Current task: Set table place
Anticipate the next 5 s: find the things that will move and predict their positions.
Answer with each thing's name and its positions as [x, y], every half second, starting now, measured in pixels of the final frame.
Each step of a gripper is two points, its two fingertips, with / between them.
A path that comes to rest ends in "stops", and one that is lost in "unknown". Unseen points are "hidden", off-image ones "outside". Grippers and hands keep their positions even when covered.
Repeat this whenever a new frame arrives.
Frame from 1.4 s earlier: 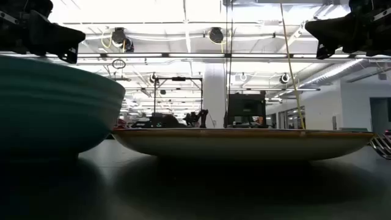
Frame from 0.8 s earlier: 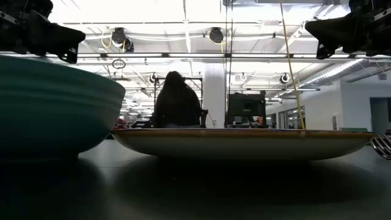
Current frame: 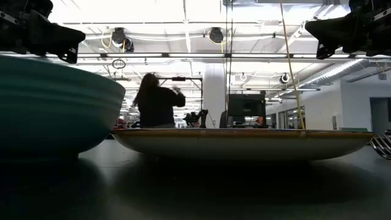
left gripper: [85, 35]/[84, 38] [85, 35]/[84, 38] [85, 35]/[84, 38] [85, 35]/[84, 38] [85, 30]/[84, 33] [82, 24]/[80, 27] [75, 14]/[72, 19] [67, 4]/[63, 10] outside outside [71, 7]/[66, 4]

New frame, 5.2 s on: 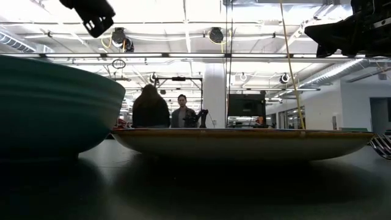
teal ribbed bowl: [44, 108] [44, 108] [44, 108] [44, 108] [44, 108] [44, 108] [44, 108] [44, 108] [44, 108] [44, 94] [43, 61]
left gripper: [71, 7]/[66, 4] [74, 34]/[70, 32] [79, 52]/[75, 52] [84, 60]/[80, 60] [88, 65]/[84, 65] [98, 79]/[79, 56] [95, 95]/[76, 82] [87, 110]/[65, 104] [79, 116]/[63, 113] [76, 106]/[69, 104] [78, 81]/[71, 78]

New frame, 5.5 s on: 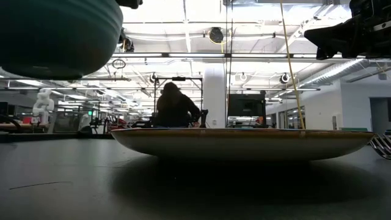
teal ribbed bowl: [48, 26] [67, 45] [122, 41] [184, 42] [211, 58] [220, 61] [225, 63] [215, 90] [213, 100] [218, 102] [220, 104]
left gripper: [81, 48]/[73, 45] [99, 63]/[93, 61] [147, 58]/[143, 56] [196, 57]/[193, 56] [215, 72]/[212, 71] [221, 75]/[217, 74] [225, 77]/[222, 75] [212, 101]/[209, 100] [209, 111]/[206, 110] [214, 113]/[209, 113] [216, 115]/[209, 115]

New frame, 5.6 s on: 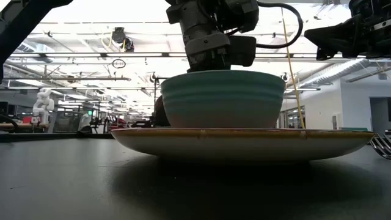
left gripper: [219, 117]/[209, 117] [223, 83]/[209, 81] [228, 49]/[209, 44] [231, 29]/[209, 22] outside outside outside [143, 4]/[142, 7] [125, 17]/[123, 20] [113, 36]/[112, 39] [109, 57]/[108, 60]

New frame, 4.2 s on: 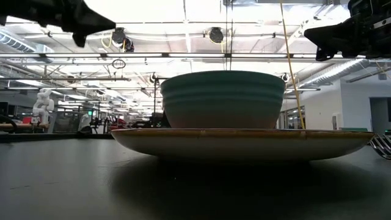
left gripper: [115, 24]/[114, 27] [111, 44]/[110, 47] [108, 65]/[106, 68] [107, 64]/[106, 67] [107, 64]/[106, 67] [106, 67]/[105, 70] stops
right gripper: [304, 31]/[304, 35] [304, 32]/[304, 36] [304, 34]/[304, 37] [304, 31]/[304, 35] [298, 31]/[298, 34] [283, 24]/[284, 27] [296, 32]/[313, 29] [309, 40]/[342, 30] [314, 44]/[353, 32] [321, 51]/[357, 40] [339, 74]/[353, 69]

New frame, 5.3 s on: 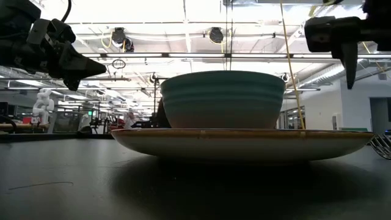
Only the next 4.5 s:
right gripper: [349, 89]/[351, 87] [359, 82]/[362, 80] [358, 48]/[363, 48] [381, 70]/[387, 74] [385, 95]/[389, 99] [390, 121]/[390, 125] [387, 131]/[390, 135] [382, 145]/[390, 150] [387, 150]/[390, 155] [390, 152]/[390, 156]

